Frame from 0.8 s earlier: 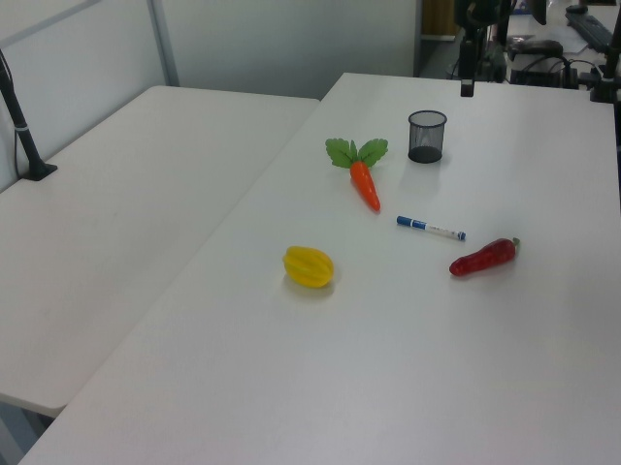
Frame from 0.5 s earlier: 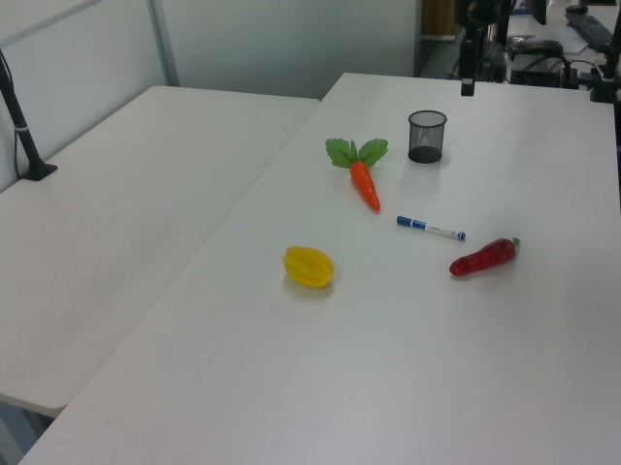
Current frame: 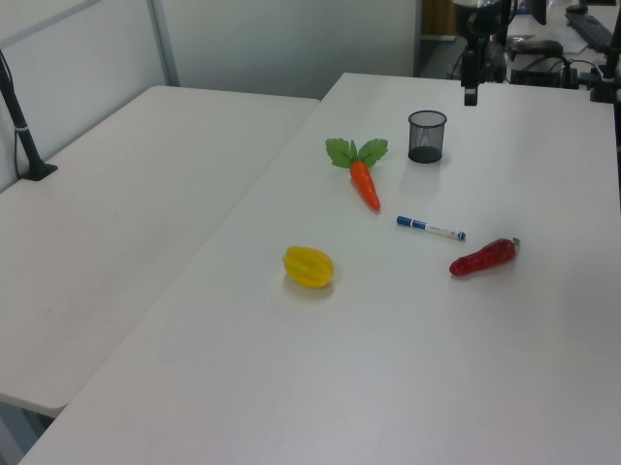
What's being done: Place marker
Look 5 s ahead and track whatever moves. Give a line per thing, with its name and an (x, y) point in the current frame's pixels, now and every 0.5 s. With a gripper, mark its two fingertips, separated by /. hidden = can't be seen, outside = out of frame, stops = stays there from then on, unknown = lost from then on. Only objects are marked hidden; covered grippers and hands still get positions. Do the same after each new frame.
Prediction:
blue and white marker: (431, 228) (431, 228) (431, 228) (431, 228) (431, 228) (431, 228) (430, 216) (435, 196) (451, 152) (464, 120) (468, 90)
gripper: (477, 84)/(470, 105) (460, 111)/(449, 132) (440, 155)/(429, 176) (429, 190)/(415, 212) (422, 212)/(412, 228) (419, 222)/(414, 229) (417, 223)/(415, 227) (419, 191)/(416, 195) (434, 151)/(431, 155) (440, 116)/(437, 120) (460, 83)/(456, 87)

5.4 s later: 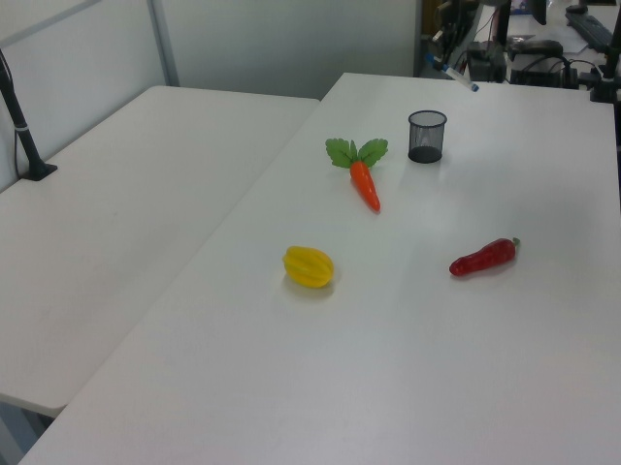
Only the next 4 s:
blue and white marker: (453, 74) (428, 73) (416, 94) (413, 109) (423, 126) stops
gripper: (441, 65)/(436, 68) (420, 64)/(416, 66) (406, 87)/(402, 89) (403, 98)/(399, 101) (410, 94)/(395, 105) (408, 92)/(387, 107) (410, 94)/(392, 113) (438, 96)/(424, 117) (466, 94)/(455, 117)

